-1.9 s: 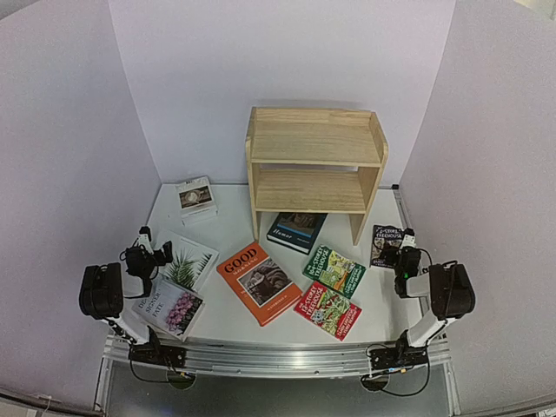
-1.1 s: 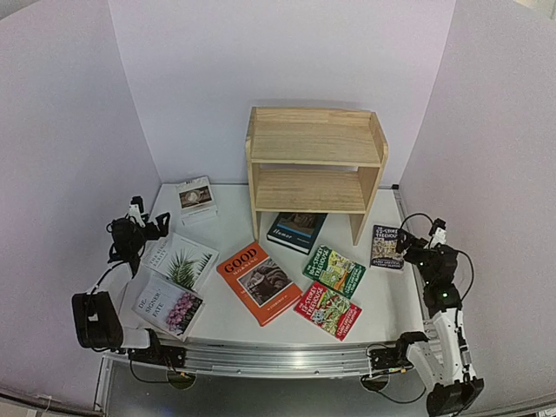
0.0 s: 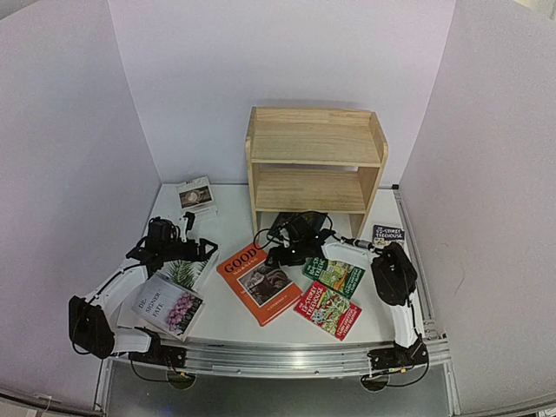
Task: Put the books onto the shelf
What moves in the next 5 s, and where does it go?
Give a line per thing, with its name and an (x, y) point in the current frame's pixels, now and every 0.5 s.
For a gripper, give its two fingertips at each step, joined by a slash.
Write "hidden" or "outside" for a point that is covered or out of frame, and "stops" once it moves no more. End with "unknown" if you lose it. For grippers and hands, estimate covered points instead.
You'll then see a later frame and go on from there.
orange Good Morning book: (260, 282) (255, 286) (252, 288) (255, 282) (259, 275) (259, 277) (259, 275) (238, 240) (236, 239) (238, 237) (252, 215)
left gripper: (207, 240)/(218, 247) (207, 241)/(218, 248) (214, 253)/(222, 260) (220, 251)/(228, 261) (226, 248)/(233, 263) (227, 253)/(233, 260) (228, 257)/(231, 260) (205, 229)/(208, 229) (202, 226)/(204, 225) (196, 216)/(199, 216) (169, 189)/(177, 191)
right gripper: (266, 263)/(272, 250) (265, 268)/(270, 258) (263, 267)/(268, 262) (261, 262)/(265, 261) (258, 257)/(261, 260) (256, 258)/(260, 261) (255, 254)/(258, 257) (241, 248)/(236, 274) (233, 244)/(233, 261) (235, 240)/(236, 249) (248, 219)/(247, 223)

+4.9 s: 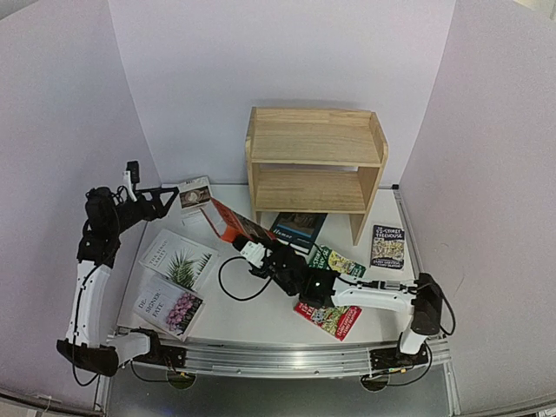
orange Good Morning book: (243, 233) (285, 146) (351, 108) (369, 103) (373, 104) stops
left gripper: (175, 189)/(178, 189) (149, 191)/(173, 198) (151, 198)/(175, 205) (151, 200)/(175, 207) (151, 200)/(175, 208) (151, 200)/(175, 208) (155, 203)/(178, 212) (162, 208)/(183, 220) (172, 215)/(192, 229) (180, 219)/(199, 235) (180, 217)/(199, 234)
right gripper: (238, 235)/(234, 242) (288, 152)/(301, 149) (349, 107)/(362, 107) (366, 101)/(379, 101) (371, 104)/(385, 104) (367, 107)/(394, 108) (366, 124)/(396, 126) (367, 150)/(394, 153) (347, 209)/(365, 204) (315, 259)/(324, 245) (307, 244)/(316, 235)

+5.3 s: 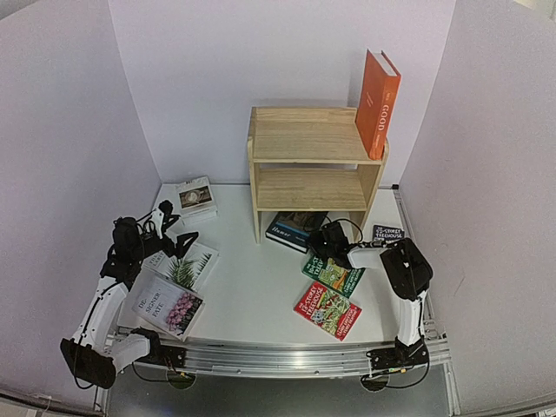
dark blue Humor book: (298, 222) (301, 228) (288, 256) (269, 292) (257, 303) (254, 304) (255, 303) (256, 300) (257, 299) (256, 298) (255, 287)
left gripper: (180, 216)/(198, 233) (191, 231)/(207, 250) (213, 243)/(225, 262) (231, 249)/(240, 264) (237, 266)/(243, 273) (234, 268)/(238, 272) (232, 266)/(235, 271) (230, 264)/(233, 269) (229, 263)/(233, 268) (229, 263)/(233, 268) (212, 239)/(216, 243)
right gripper: (307, 243)/(313, 237) (311, 248)/(316, 242) (304, 277)/(308, 262) (294, 314)/(294, 283) (289, 320)/(290, 296) (290, 316)/(289, 294) (288, 299)/(284, 279) (261, 301)/(256, 282) (238, 309)/(235, 299) (240, 292)/(238, 303) (243, 283)/(239, 292)

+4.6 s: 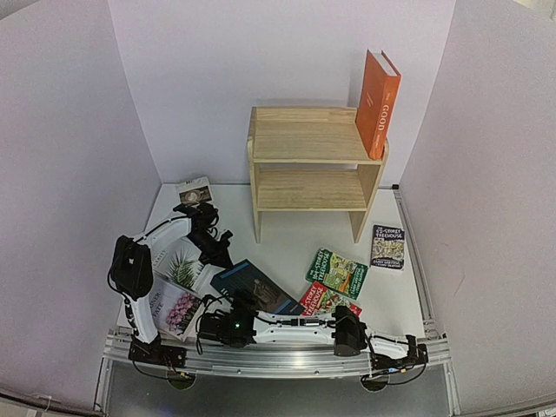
dark blue Humor book: (256, 298) (255, 285) (254, 273) (268, 193) (295, 87) (333, 100) (360, 104) stops
left gripper: (229, 263)/(233, 268) (209, 235)/(213, 239) (188, 207)/(194, 210) (173, 197)/(185, 201) (160, 194)/(182, 201) (161, 194)/(184, 201) (164, 195)/(185, 201) (165, 195)/(186, 201) (167, 196)/(188, 203) (168, 198)/(189, 205) (173, 212)/(187, 221)
right gripper: (241, 290)/(238, 304) (243, 282)/(239, 290) (246, 275)/(240, 277) (267, 202)/(270, 200) (301, 102)/(318, 98) (330, 107)/(343, 106) (355, 110)/(368, 110) (357, 111)/(374, 111) (357, 117)/(381, 118) (355, 127)/(389, 128) (356, 148)/(391, 155)

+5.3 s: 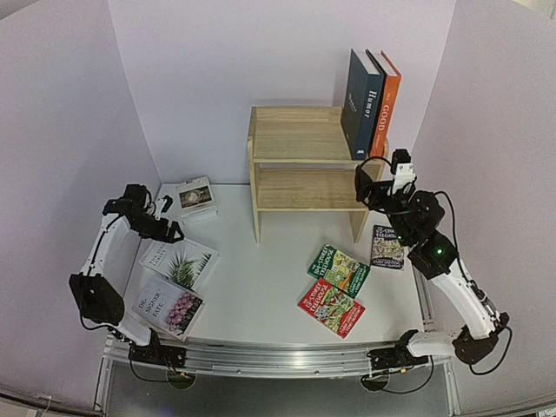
white palm-leaf book: (179, 260) (179, 260) (179, 260) (181, 261) (190, 267) (211, 274) (213, 262) (218, 261) (225, 262) (232, 263) (224, 256)
left gripper: (178, 228)/(184, 238) (150, 248)/(152, 262) (155, 239)/(156, 253) (166, 233)/(166, 245) (175, 241)/(177, 251) (180, 255)/(183, 261) (181, 244)/(183, 249) (184, 238)/(183, 244) (187, 232)/(182, 242) (190, 226)/(182, 239) (168, 207)/(170, 212)
right gripper: (358, 167)/(388, 181) (316, 224)/(331, 221) (291, 245)/(305, 238) (280, 251)/(293, 242) (274, 251)/(287, 242) (271, 250)/(284, 242) (234, 288)/(244, 274) (226, 285)/(232, 278) (223, 276)/(226, 277) (220, 267)/(219, 277) (219, 250)/(223, 255)

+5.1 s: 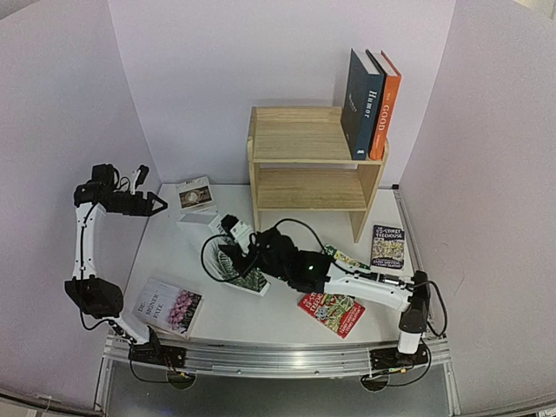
white palm-leaf book: (222, 255) (238, 145) (300, 117) (341, 103) (351, 102) stops
left gripper: (163, 202)/(168, 206) (161, 222)/(164, 226) (163, 226)/(166, 230) (164, 228)/(168, 231) (166, 229)/(169, 233) (167, 230)/(171, 234) (169, 230)/(172, 234) (169, 232)/(172, 235) (164, 237)/(167, 244) (158, 243)/(161, 253) (157, 273)/(159, 284)
right gripper: (219, 246)/(224, 250) (251, 150)/(263, 146) (300, 125)/(313, 122) (335, 109)/(350, 108) (346, 105)/(362, 106) (345, 105)/(367, 108) (345, 106)/(370, 110) (345, 105)/(368, 110) (319, 135)/(346, 137) (294, 165)/(324, 163) (260, 224)/(280, 219)

